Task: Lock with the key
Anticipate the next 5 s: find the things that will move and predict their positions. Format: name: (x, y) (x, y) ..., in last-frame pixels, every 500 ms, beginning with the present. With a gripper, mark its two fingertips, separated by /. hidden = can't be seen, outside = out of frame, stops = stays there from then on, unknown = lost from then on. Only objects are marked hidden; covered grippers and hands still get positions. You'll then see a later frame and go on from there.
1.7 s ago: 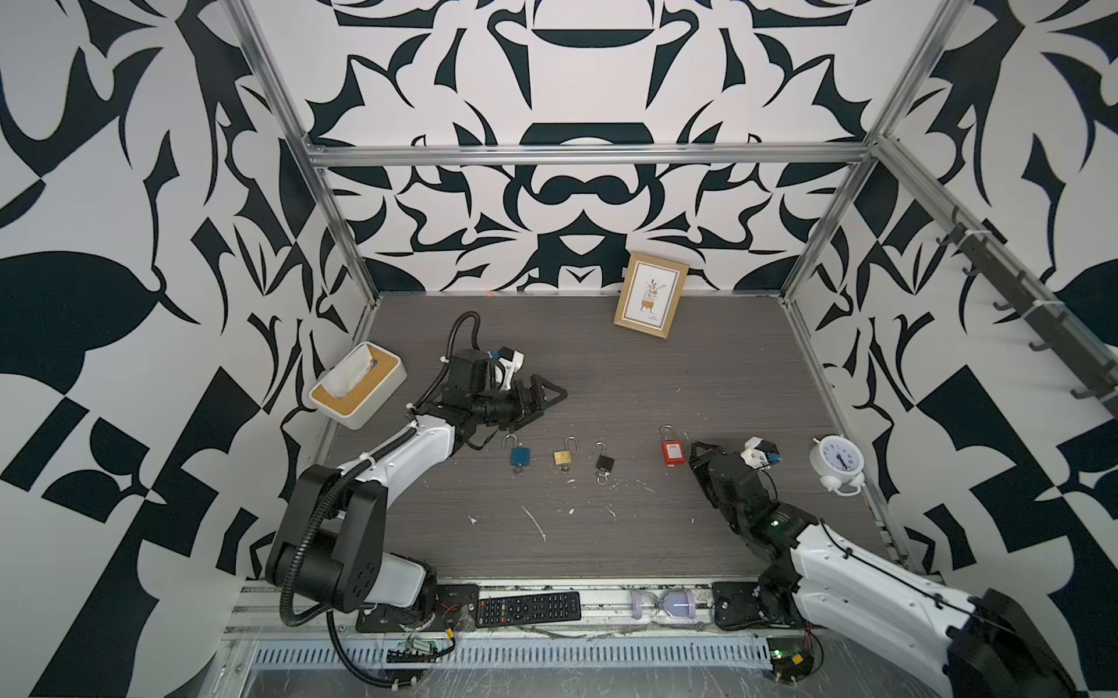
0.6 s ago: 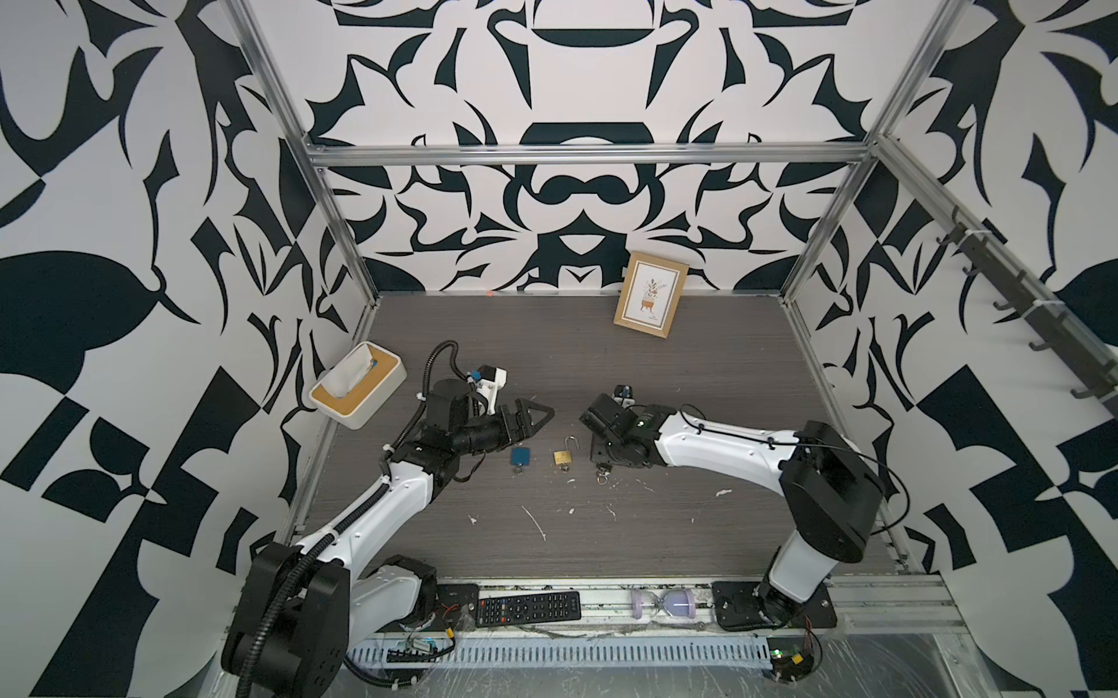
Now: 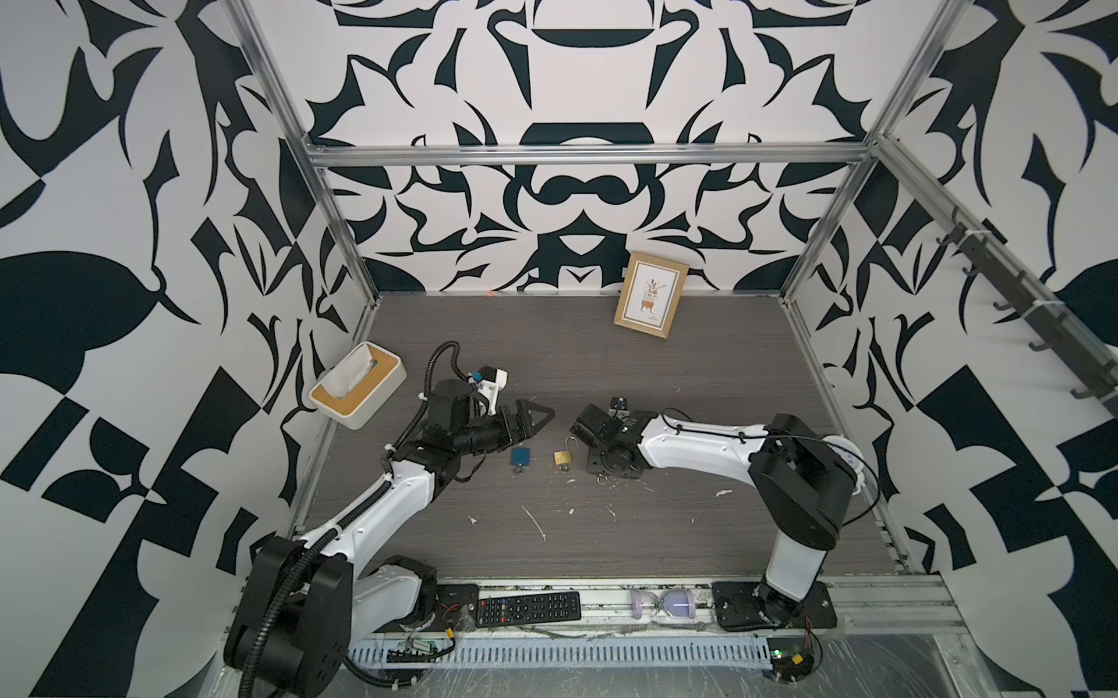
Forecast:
black padlock with key: (604, 461) (604, 461) (601, 458) (595, 453) (590, 452) (588, 451) (586, 449) (585, 447) (594, 425) (599, 401) (604, 394)
robot's left gripper: (530, 425)/(553, 413) (530, 425)/(553, 413) (531, 427)/(554, 415) (539, 425)/(557, 415) (569, 430)/(581, 425) (589, 445)/(598, 441) (593, 445)/(599, 443) (597, 446)/(600, 445) (599, 430)/(601, 427) (599, 400)/(600, 397) (605, 395)/(606, 392)
robot's right gripper: (597, 461)/(622, 464) (598, 464)/(617, 466) (600, 465)/(614, 465) (600, 464)/(613, 459) (592, 462)/(603, 453) (592, 457)/(603, 446) (592, 453)/(602, 442) (593, 454)/(603, 443) (592, 436)/(619, 416) (626, 402)/(639, 409) (617, 388)/(623, 397)

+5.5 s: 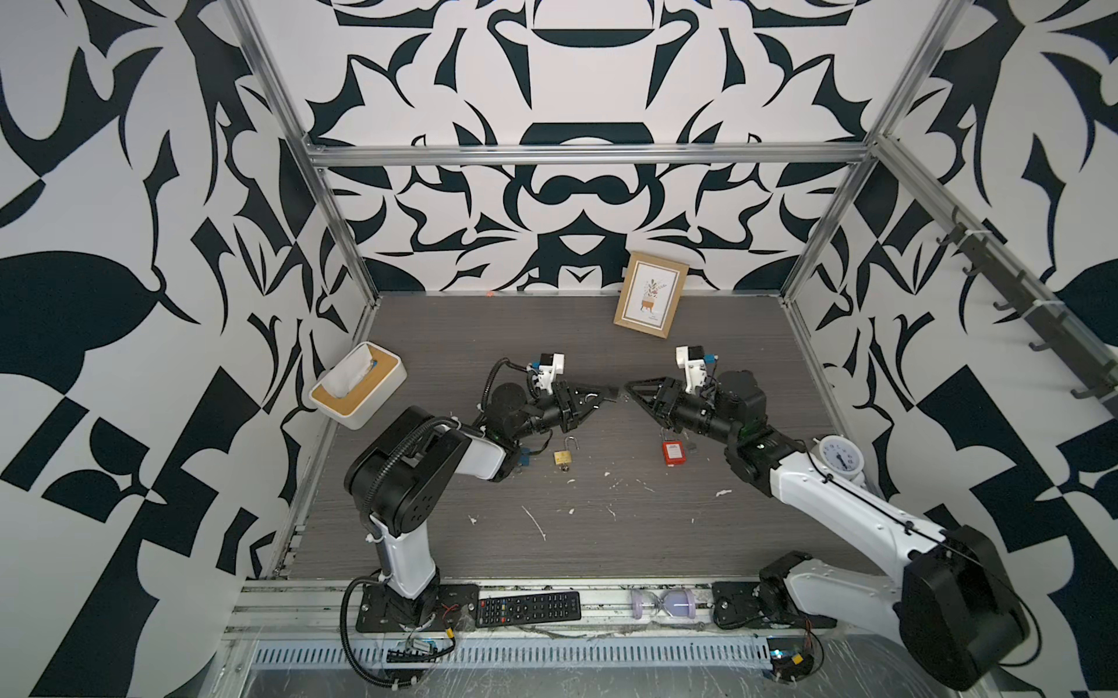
black padlock with key: (606, 393) (611, 394) (617, 393) (620, 391) (623, 393) (629, 392) (626, 389) (624, 386) (622, 392) (618, 394) (611, 406)
robot's left gripper: (608, 393)/(608, 390) (612, 394)/(613, 391) (616, 394)/(616, 391) (618, 391)/(619, 388) (612, 395)/(614, 379) (588, 397)/(591, 386) (602, 430)/(612, 425) (607, 431)/(617, 424) (611, 420)/(619, 414) (605, 414)/(612, 408) (600, 409)/(606, 402)
robot's right gripper: (627, 385)/(633, 393) (625, 386)/(630, 394) (621, 388)/(624, 395) (620, 389)/(622, 394) (622, 392)/(623, 395) (637, 387)/(638, 389) (632, 376)/(632, 378) (631, 381)/(631, 382) (628, 391)/(629, 393) (626, 395)/(626, 396) (615, 407)/(615, 409)

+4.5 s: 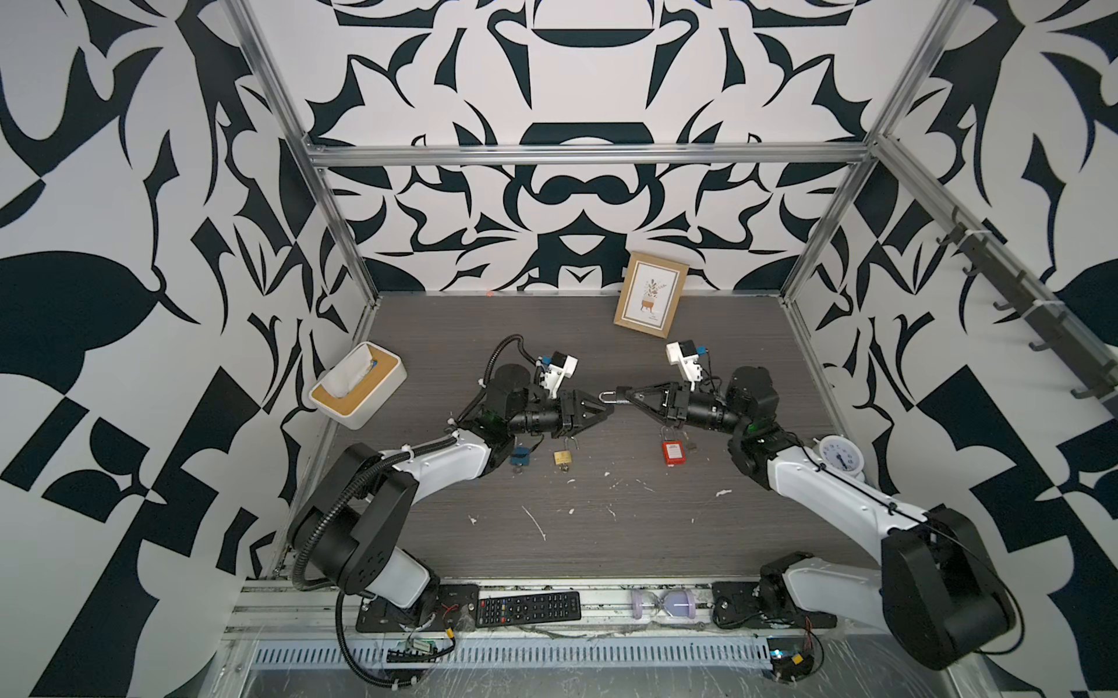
black padlock with key: (618, 394) (611, 406) stops
robot's right gripper: (626, 395)/(626, 396) (615, 407)/(615, 409) (614, 406)/(615, 407) (617, 408)/(618, 409) (618, 409)/(619, 410) (620, 407)/(621, 409) (626, 409)/(636, 413) (646, 411)/(660, 404) (623, 430)/(635, 416) (619, 423)/(628, 412) (621, 416)/(624, 412)

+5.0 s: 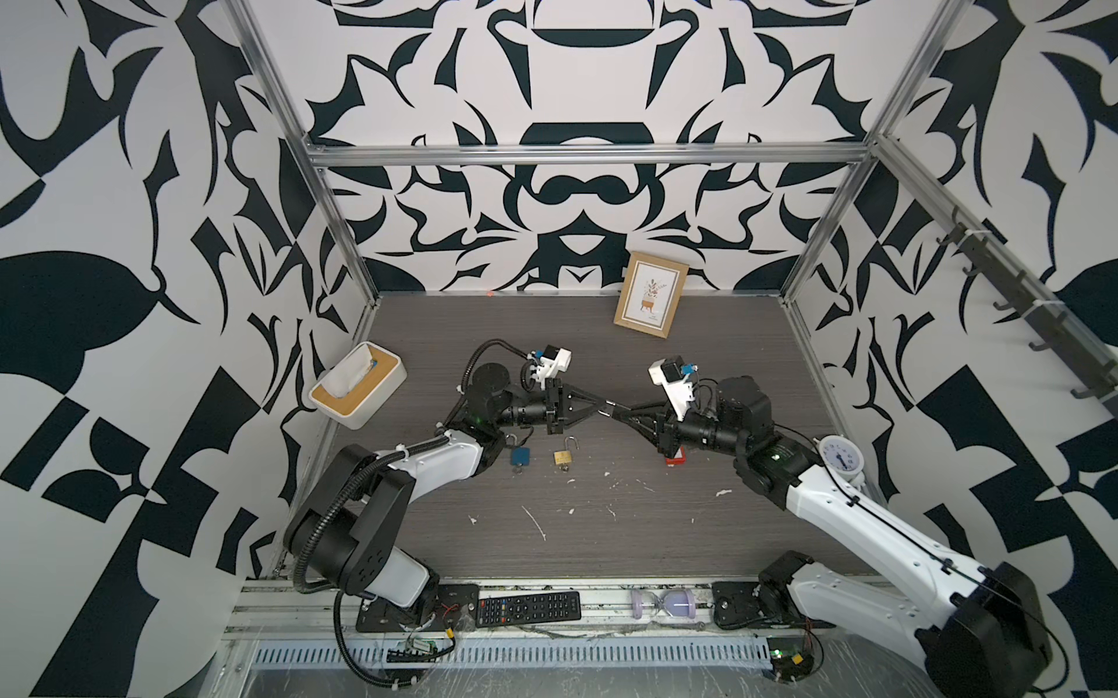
robot's left gripper: (606, 405)/(606, 404) (606, 401)/(607, 400) (592, 411)/(594, 400) (574, 417)/(583, 412) (577, 407)/(584, 404) (584, 405)/(589, 403) (588, 407)/(592, 406) (591, 408)/(592, 407) stops

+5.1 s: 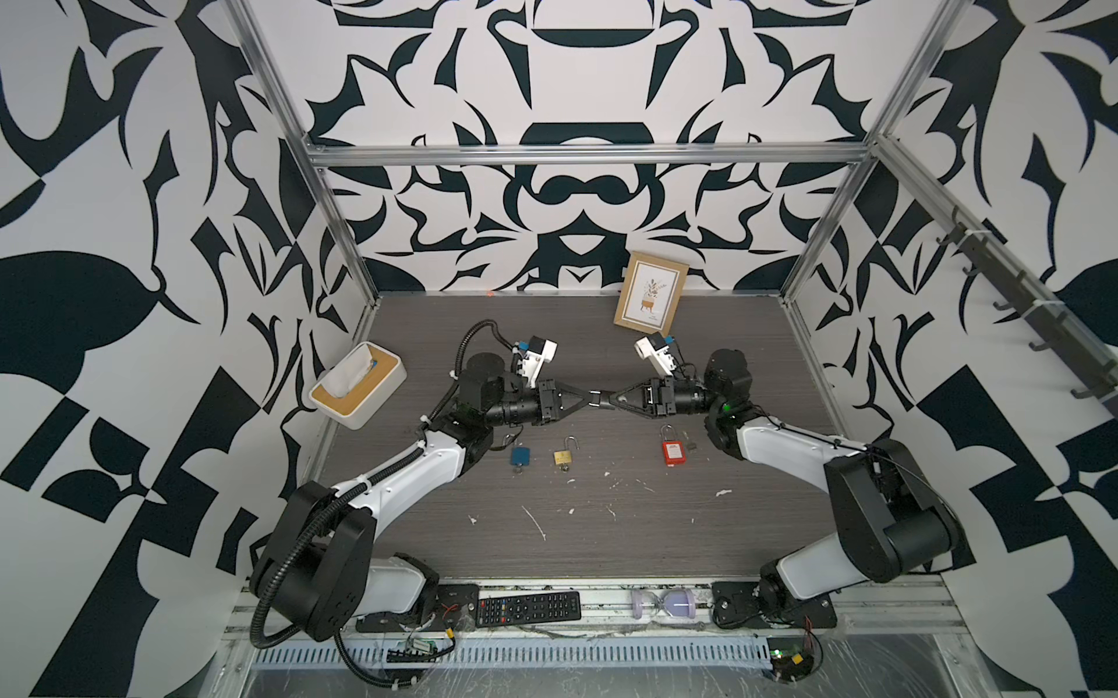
robot's right gripper: (608, 401)/(608, 401) (605, 395)/(604, 395) (601, 389)/(600, 390) (602, 388)/(602, 390) (604, 391)/(604, 393) (604, 393)/(604, 395) (605, 397)/(605, 399) (610, 394)/(609, 397) (651, 386)/(653, 388) (641, 403)/(643, 404) (633, 403)/(634, 405)

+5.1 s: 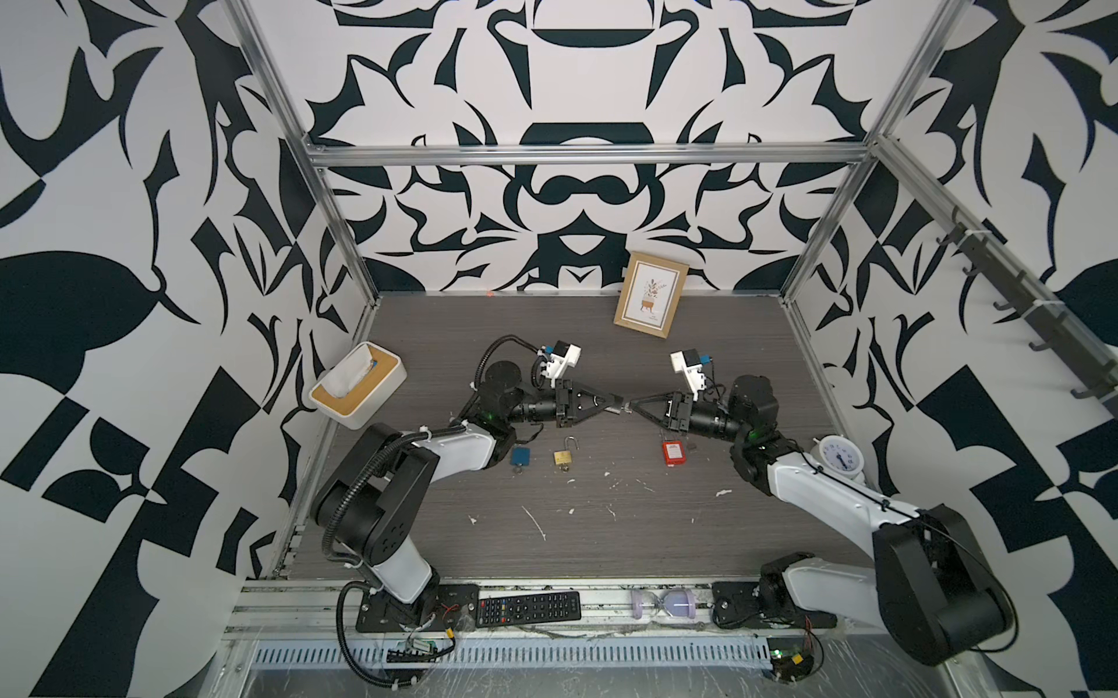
robot's left gripper: (613, 403)/(614, 401) (616, 406)/(617, 404) (617, 408)/(618, 406) (615, 411)/(617, 409) (612, 405)/(613, 403) (601, 399)/(602, 397) (600, 402)/(601, 400) (598, 409)/(600, 407) (601, 401)/(604, 401) (618, 419)/(622, 420) (618, 428)/(621, 429)
robot's right gripper: (631, 403)/(632, 405) (629, 404)/(630, 405) (629, 405)/(629, 406) (629, 409)/(629, 409) (633, 407)/(633, 407) (643, 405)/(643, 405) (642, 431)/(643, 431) (650, 435)/(650, 436) (652, 428)/(658, 434) (667, 409)/(673, 414) (695, 423)/(702, 428)

